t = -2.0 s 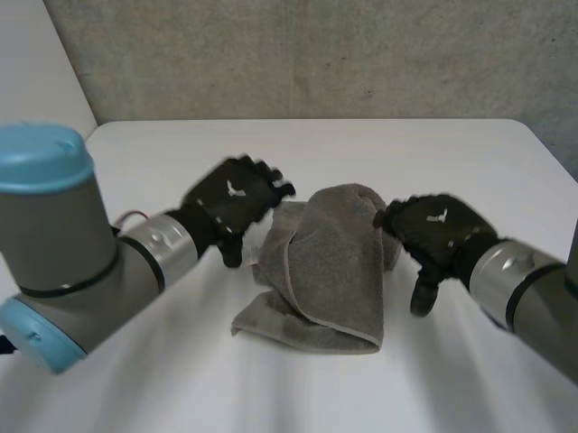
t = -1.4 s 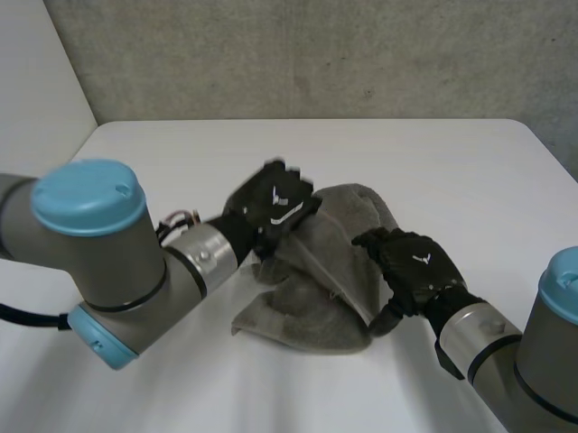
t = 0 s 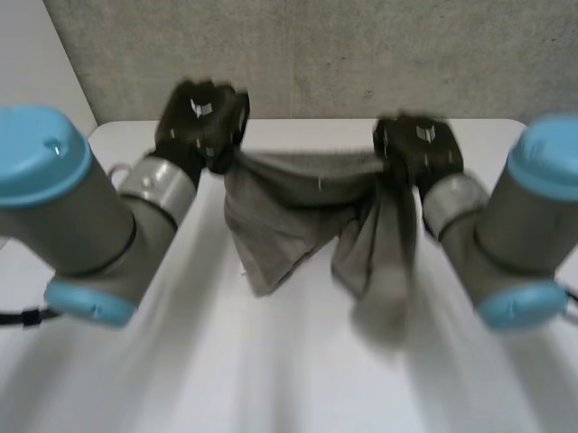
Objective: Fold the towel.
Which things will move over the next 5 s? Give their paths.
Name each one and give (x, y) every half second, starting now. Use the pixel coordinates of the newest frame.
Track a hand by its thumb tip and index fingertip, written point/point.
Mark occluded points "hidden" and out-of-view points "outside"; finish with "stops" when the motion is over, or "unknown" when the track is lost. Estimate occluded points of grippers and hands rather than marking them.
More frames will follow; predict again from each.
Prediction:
gray towel: (325, 221) (330, 225) (334, 229) (344, 242) (345, 243) (328, 241) (299, 231) (262, 245) (255, 101) (282, 225) (279, 227)
left robot hand: (223, 168)/(241, 142) (198, 213)/(215, 185) (172, 258)/(190, 229) (232, 224)/(269, 174) (244, 238)/(276, 202) (197, 221)/(222, 191) (147, 203)/(169, 172) (133, 203)/(152, 172) (79, 26)/(89, 8) (129, 260)/(138, 236) (121, 258)/(130, 236)
right robot hand: (401, 182)/(380, 155) (386, 233)/(365, 206) (371, 284)/(350, 257) (392, 323)/(361, 280) (398, 332)/(363, 287) (420, 317)/(385, 270) (444, 244)/(423, 209) (464, 213)/(424, 183) (424, 6)/(403, 0) (388, 285)/(355, 269) (392, 292)/(367, 258)

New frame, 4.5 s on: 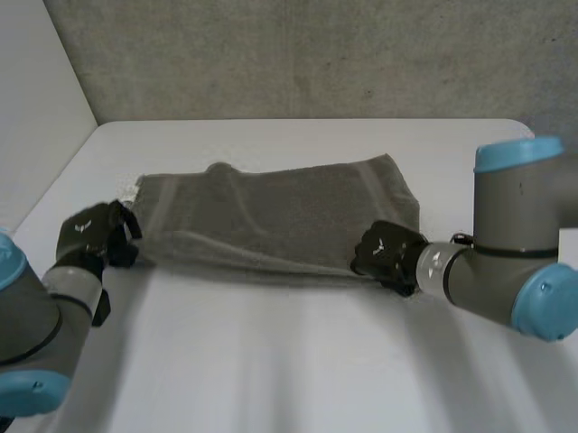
gray towel: (282, 225) (279, 227) (277, 230) (274, 236) (272, 241) (269, 247) (267, 251) (267, 251) (264, 255) stops
left robot hand: (129, 260)/(138, 236) (121, 258)/(130, 236) (112, 256)/(121, 235) (120, 267)/(130, 227) (132, 281)/(144, 218) (144, 295)/(158, 209) (141, 275)/(176, 226) (128, 286)/(163, 244) (124, 294)/(157, 255) (115, 301)/(147, 263) (105, 299)/(135, 266)
right robot hand: (388, 285)/(355, 269) (392, 292)/(367, 258) (397, 299)/(380, 248) (406, 296)/(389, 248) (416, 291)/(397, 252) (426, 286)/(406, 255) (423, 298)/(398, 262) stops

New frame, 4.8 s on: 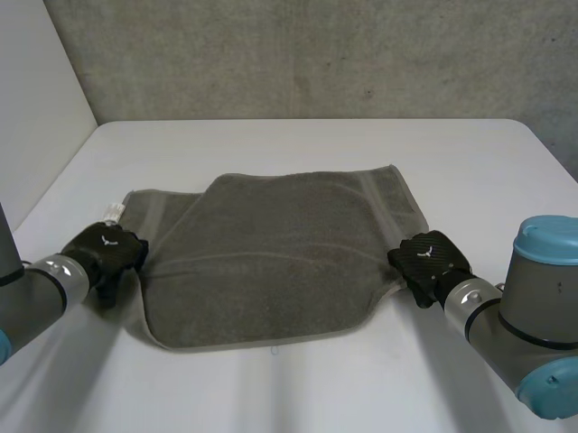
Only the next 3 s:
gray towel: (262, 258) (262, 257) (260, 252) (290, 258) (304, 263) (310, 242) (312, 244)
left robot hand: (107, 303)/(139, 265) (100, 292)/(129, 268) (78, 288)/(100, 261) (65, 266)/(84, 248) (82, 249)/(97, 231) (135, 207)/(146, 167) (141, 210)/(147, 138)
right robot hand: (423, 303)/(397, 268) (426, 296)/(401, 262) (427, 295)/(409, 269) (505, 302)/(474, 277) (507, 268)/(473, 243) (484, 230)/(455, 181) (486, 238)/(458, 171)

